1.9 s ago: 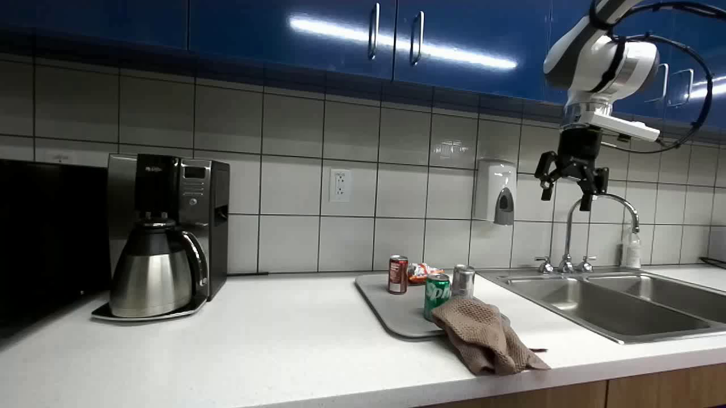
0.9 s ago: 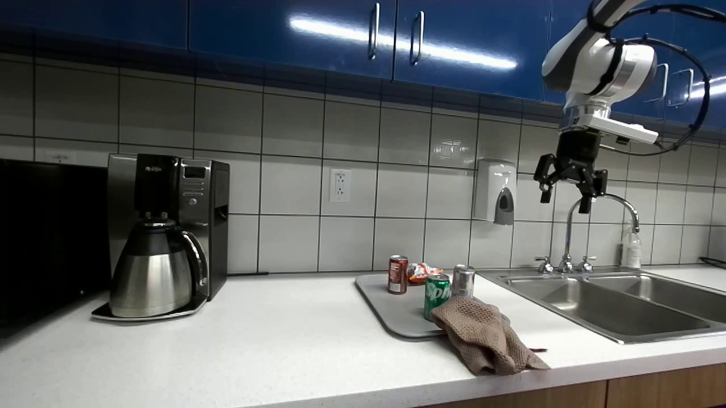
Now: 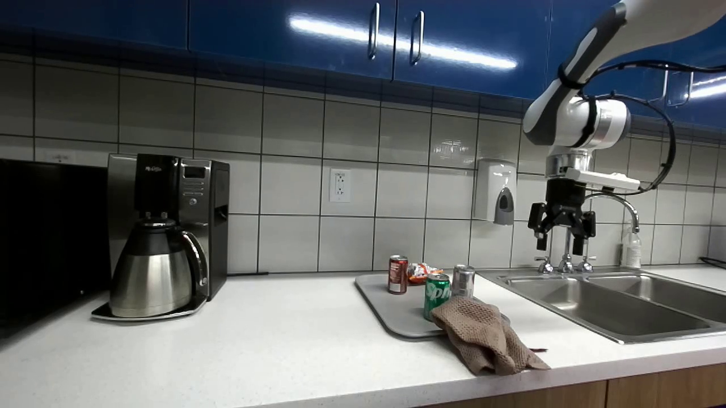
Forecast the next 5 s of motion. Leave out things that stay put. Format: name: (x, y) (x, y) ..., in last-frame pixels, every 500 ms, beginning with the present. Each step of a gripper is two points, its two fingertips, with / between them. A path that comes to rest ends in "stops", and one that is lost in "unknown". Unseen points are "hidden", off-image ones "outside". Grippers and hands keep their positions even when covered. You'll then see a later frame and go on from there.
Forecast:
gripper: (576, 255)/(544, 251) (545, 251)/(517, 250) (516, 241)/(490, 241) (496, 239)/(472, 239) (482, 244)/(459, 244) (480, 249)/(456, 250) (480, 250)/(457, 251) (479, 256)/(456, 257) (473, 267)/(450, 269) (473, 274)/(450, 277) (476, 279)/(452, 283)

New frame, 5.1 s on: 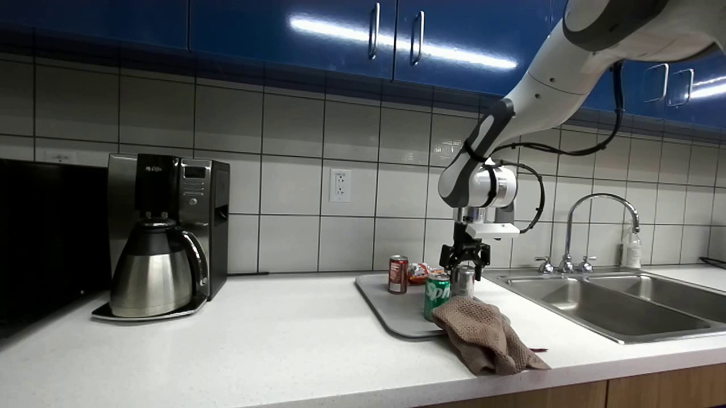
silver soda can: (463, 284) (463, 284) (463, 284) (463, 284) (463, 284) (463, 284) (463, 284) (463, 284) (463, 282) (468, 272) (482, 269)
gripper: (476, 280)/(452, 283) (476, 280)/(452, 283) (476, 279)/(451, 282) (476, 279)/(451, 282) (476, 280)/(451, 283) (476, 280)/(451, 283) (476, 281)/(451, 284) (472, 284)/(455, 286) (471, 281)/(454, 283) (475, 268)/(458, 270) (492, 266)/(475, 267)

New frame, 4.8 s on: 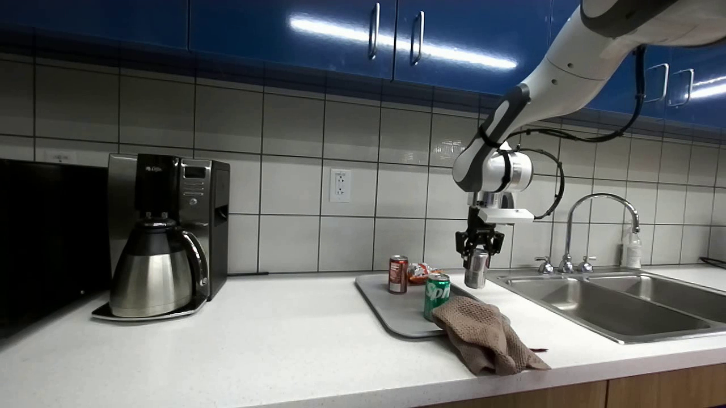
silver soda can: (476, 269) (490, 269) (498, 275) (506, 281) (510, 286) (511, 288) stops
gripper: (485, 267)/(468, 269) (500, 267)/(483, 268) (507, 271)/(489, 272) (517, 278)/(499, 279) (520, 286)/(501, 287) (522, 289)/(504, 291) (525, 281)/(498, 283) (517, 261)/(490, 263) (494, 255)/(468, 257) (473, 256)/(449, 258) (459, 257)/(436, 259)

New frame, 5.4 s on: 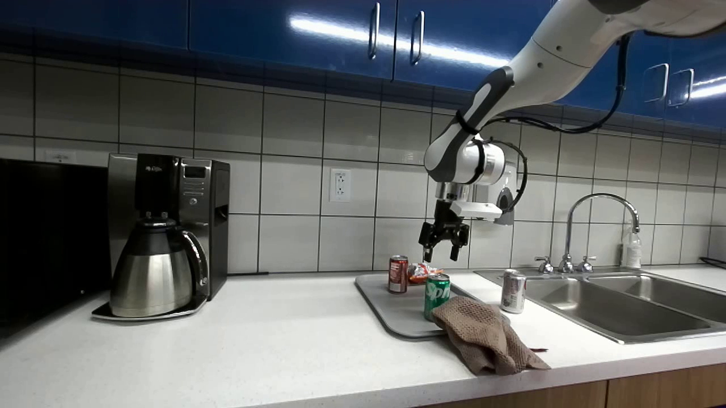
gripper: (452, 260)/(429, 262) (444, 260)/(422, 262) (443, 264)/(421, 267) (448, 265)/(426, 268) (451, 271)/(429, 275) (450, 277)/(429, 281) (450, 284)/(429, 289) (450, 287)/(429, 293) (449, 288)/(428, 294) (444, 293)/(431, 297) (441, 288)/(427, 292)

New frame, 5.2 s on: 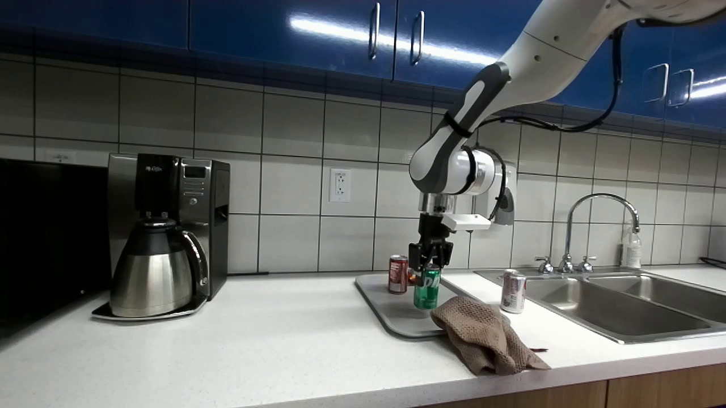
green Sprite can: (427, 287) (405, 281) (385, 279) (369, 287) (362, 293) (359, 295) stops
gripper: (434, 282)/(421, 286) (413, 274)/(399, 279) (391, 272)/(378, 277) (376, 281)/(364, 287) (368, 285)/(357, 292) (366, 287)/(355, 295) (366, 285)/(352, 295) (365, 268)/(348, 279) (371, 248)/(352, 256) (385, 242)/(363, 249) (396, 248)/(373, 254)

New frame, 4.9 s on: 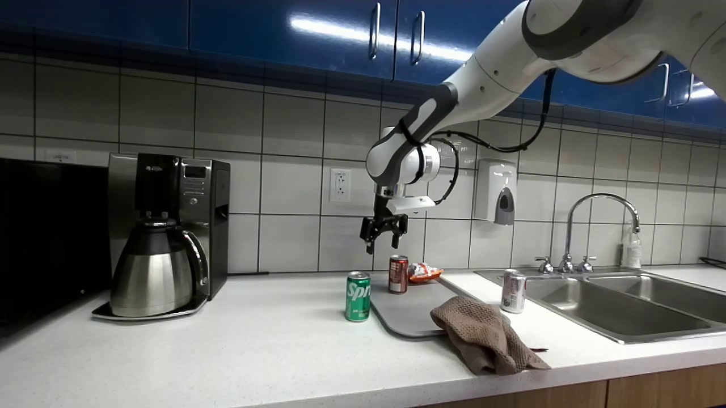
red soda can: (397, 274) (397, 274) (397, 274) (397, 274) (397, 274) (397, 274) (397, 274) (399, 274) (399, 274) (390, 268) (378, 258)
gripper: (393, 247)/(371, 253) (403, 249)/(380, 253) (408, 251)/(385, 255) (408, 257)/(385, 261) (411, 264)/(388, 268) (413, 268)/(390, 272) (415, 271)/(391, 276) (412, 271)/(392, 275) (410, 273)/(394, 276) (399, 264)/(383, 266) (385, 259)/(369, 260)

